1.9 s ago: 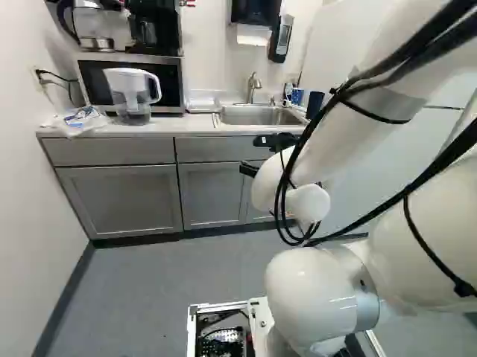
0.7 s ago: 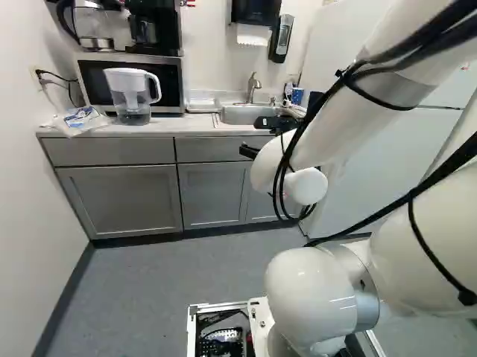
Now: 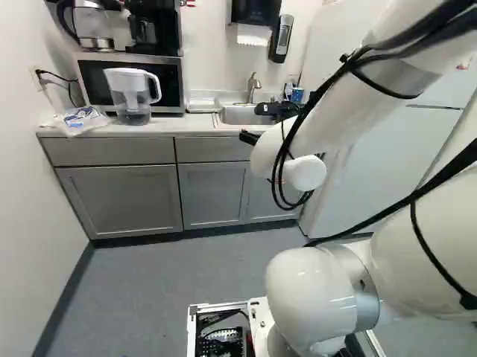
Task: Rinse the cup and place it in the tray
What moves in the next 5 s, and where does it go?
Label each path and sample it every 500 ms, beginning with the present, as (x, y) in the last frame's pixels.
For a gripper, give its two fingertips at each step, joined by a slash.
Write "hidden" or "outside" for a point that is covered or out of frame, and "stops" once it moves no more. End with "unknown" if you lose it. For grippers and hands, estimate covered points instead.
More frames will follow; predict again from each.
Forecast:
robot gripper: (244, 132)/(282, 179) (244, 120)/(280, 168) (243, 110)/(280, 157) (243, 101)/(279, 146) (242, 94)/(279, 135) (242, 87)/(278, 127) (241, 81)/(277, 119) (241, 75)/(277, 111) (241, 70)/(277, 104) (241, 65)/(277, 98) (242, 60)/(277, 93)

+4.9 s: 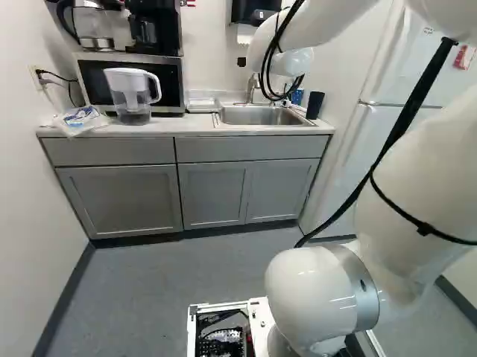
metal faucet lever: (253, 76) (253, 76) (253, 76) (253, 76) (253, 76) (253, 76) (254, 76) (255, 77) (253, 77) (244, 77) (231, 77)
robot gripper: (241, 61)/(277, 94) (242, 56)/(277, 88) (242, 51)/(277, 82) (242, 46)/(277, 76) (243, 42)/(277, 73) stops

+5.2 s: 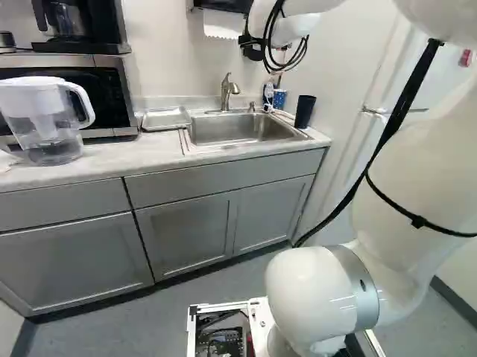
robot gripper: (243, 42)/(277, 73) (243, 42)/(277, 73) (243, 42)/(277, 73) (243, 42)/(277, 73) (243, 42)/(277, 73) (241, 42)/(275, 74) (237, 52)/(270, 79) (232, 62)/(265, 84) (232, 71)/(263, 88) (230, 75)/(261, 89) (228, 77)/(256, 90)

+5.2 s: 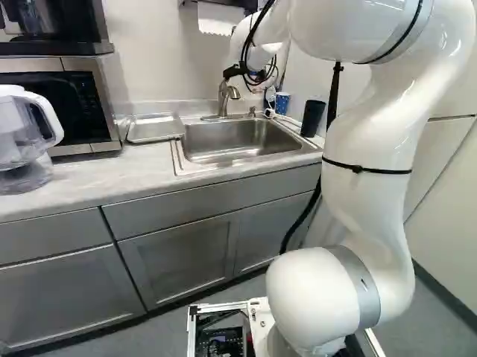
robot gripper: (227, 78)/(254, 90) (226, 76)/(252, 89) (225, 75)/(251, 88) (224, 74)/(249, 88) (222, 74)/(248, 88) (219, 77)/(249, 90) (216, 80)/(249, 92) (216, 85)/(250, 94) (217, 93)/(251, 97) (218, 101)/(252, 102) (219, 108)/(252, 107)

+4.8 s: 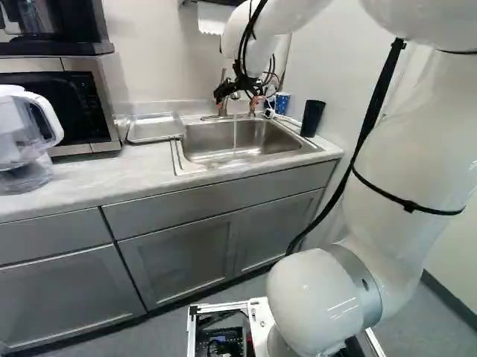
robot gripper: (218, 106)/(252, 106) (220, 111)/(252, 109) (223, 114)/(255, 111) (229, 113)/(262, 111) (241, 113)/(275, 112) (252, 114)/(286, 113) (252, 115)/(286, 115) (253, 115)/(284, 119) (257, 115)/(286, 125) (262, 113)/(287, 130) (266, 110)/(284, 131)

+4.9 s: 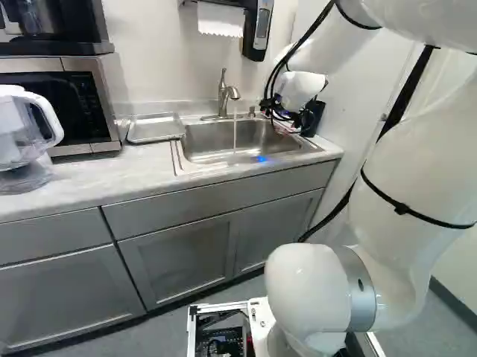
robot gripper: (265, 111)/(283, 132) (269, 108)/(287, 130) (280, 110)/(295, 134) (290, 111)/(304, 135) (299, 112)/(313, 135) (299, 111)/(312, 135) (299, 109)/(308, 132) (297, 108)/(300, 129) (297, 108)/(297, 128) (297, 111)/(303, 131) (298, 113)/(307, 133)

